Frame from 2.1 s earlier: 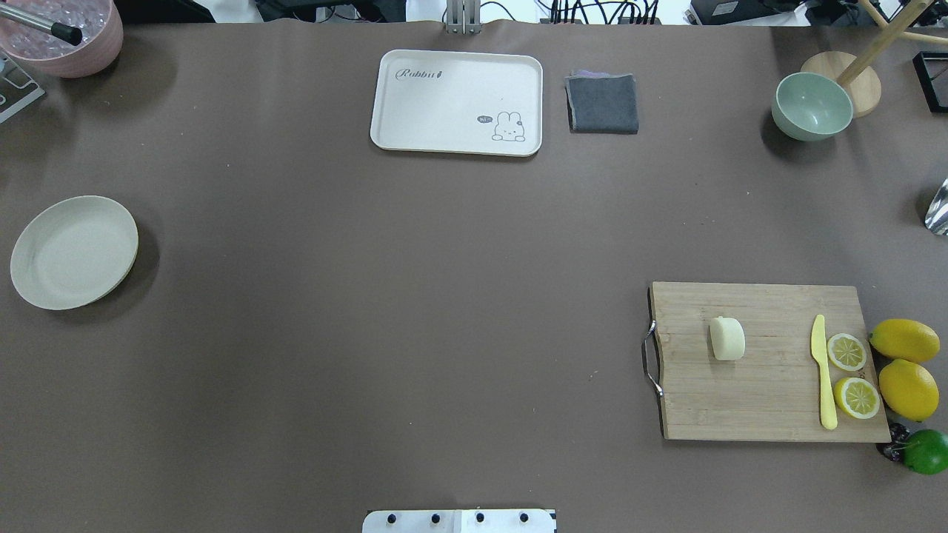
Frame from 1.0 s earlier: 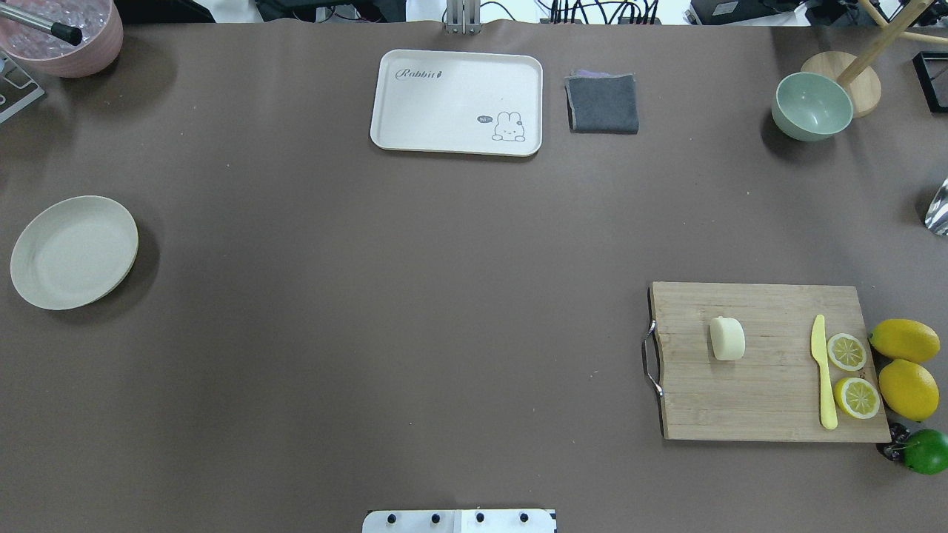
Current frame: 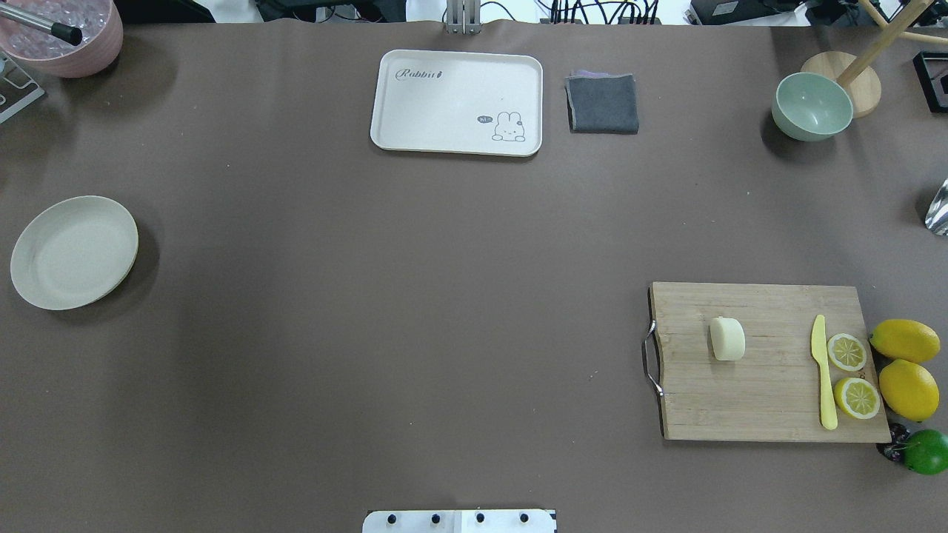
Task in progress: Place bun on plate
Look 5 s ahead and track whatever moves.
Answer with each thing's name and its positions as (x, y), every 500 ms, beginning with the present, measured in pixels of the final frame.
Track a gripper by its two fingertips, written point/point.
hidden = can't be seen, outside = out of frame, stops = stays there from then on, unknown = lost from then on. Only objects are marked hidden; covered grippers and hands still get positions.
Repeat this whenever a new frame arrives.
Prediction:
round cream plate: (74, 252) (74, 252) (74, 252) (74, 252) (74, 252) (74, 252) (74, 252) (74, 252) (80, 246) (128, 211) (248, 125)
robot's left gripper: outside outside outside outside/(31, 201) (16, 199)/(47, 217) (25, 209)/(54, 226) (32, 215)/(55, 229) (41, 222)/(59, 234) (47, 219)/(48, 220) (87, 144)/(89, 145) (191, 118)/(194, 118)
robot's right gripper: outside outside outside (946, 71)/outside (942, 74)/outside (942, 75)/outside (941, 73)/outside (939, 70)/outside (935, 73)/outside (927, 78)/outside (909, 87)/outside

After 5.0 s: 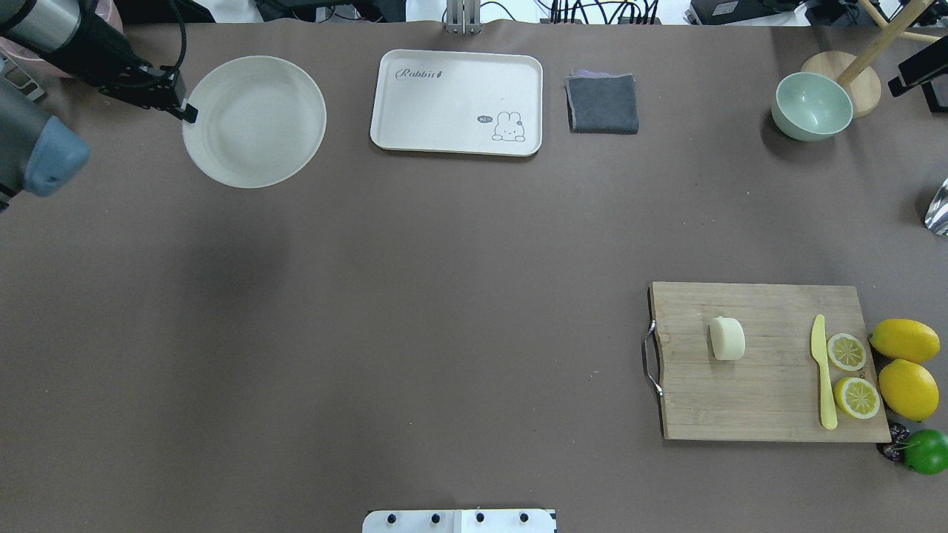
round cream plate: (253, 121) (375, 171) (457, 239) (468, 273) stops
robot's left gripper: (196, 119)/(198, 119) (319, 173)/(321, 173) (396, 240)/(399, 240) (410, 271)/(414, 271) (391, 255)/(425, 255) (315, 175)/(365, 171) (224, 97)/(274, 97) (201, 82)/(252, 86) (198, 80)/(248, 87) (189, 72)/(240, 80) (177, 62)/(229, 70)
robot's right gripper: (909, 87)/outside (903, 89)/outside (891, 96)/outside (879, 99)/(940, 80) (865, 103)/(925, 84) (800, 127)/(856, 107) (743, 188)/(798, 172) (740, 240)/(797, 230) (713, 291)/(771, 282) (714, 329)/(771, 317) (716, 345)/(772, 332)

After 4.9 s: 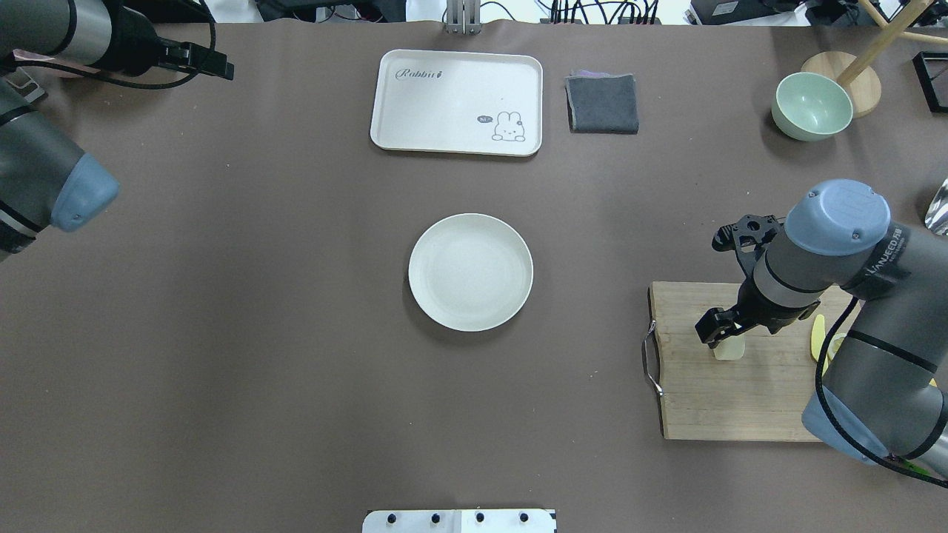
white bun: (727, 338) (727, 338) (725, 335) (683, 282) (584, 226) (507, 216) (480, 245) (471, 260) (456, 273) (438, 286) (438, 286)
robot's left gripper: (179, 63)/(231, 72) (170, 63)/(223, 71) (163, 61)/(217, 69) (166, 61)/(219, 69) (166, 60)/(220, 69) (164, 62)/(217, 69) (160, 65)/(213, 72) (154, 62)/(207, 69) (149, 58)/(203, 64) (149, 57)/(202, 63) (101, 47)/(157, 50)
robot's right gripper: (718, 344)/(774, 331) (715, 346)/(762, 334) (729, 341)/(738, 339) (690, 291)/(696, 289) (588, 226)/(594, 225) (512, 218)/(517, 216) (483, 246)/(488, 244) (463, 268)/(476, 261) (444, 275)/(489, 252) (440, 266)/(490, 241) (489, 192)/(541, 172)

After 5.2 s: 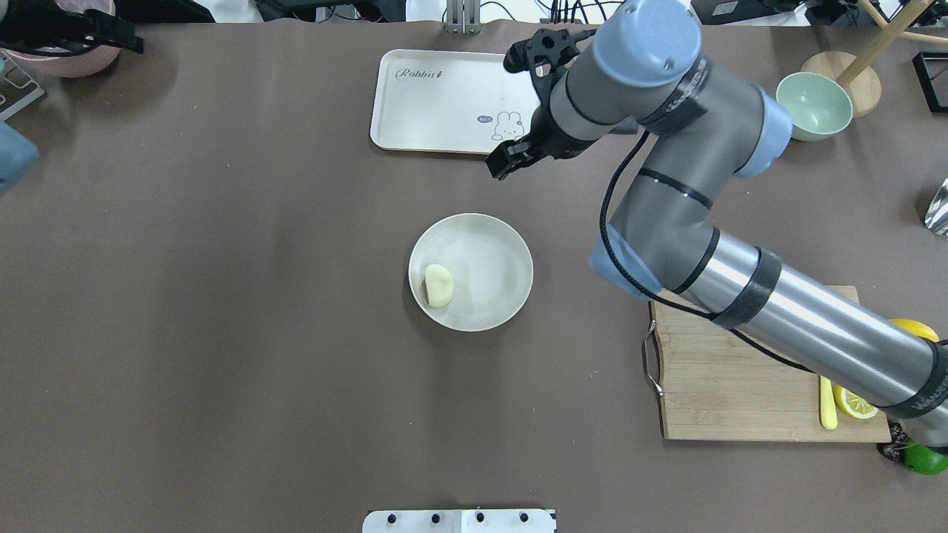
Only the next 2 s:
robot's left gripper: (65, 40)/(121, 40) outside/(7, 10) outside outside outside
robot's right gripper: (517, 162)/(568, 141) (629, 78)/(679, 51) (758, 45)/(811, 19) (848, 47)/(908, 27) (901, 53)/outside

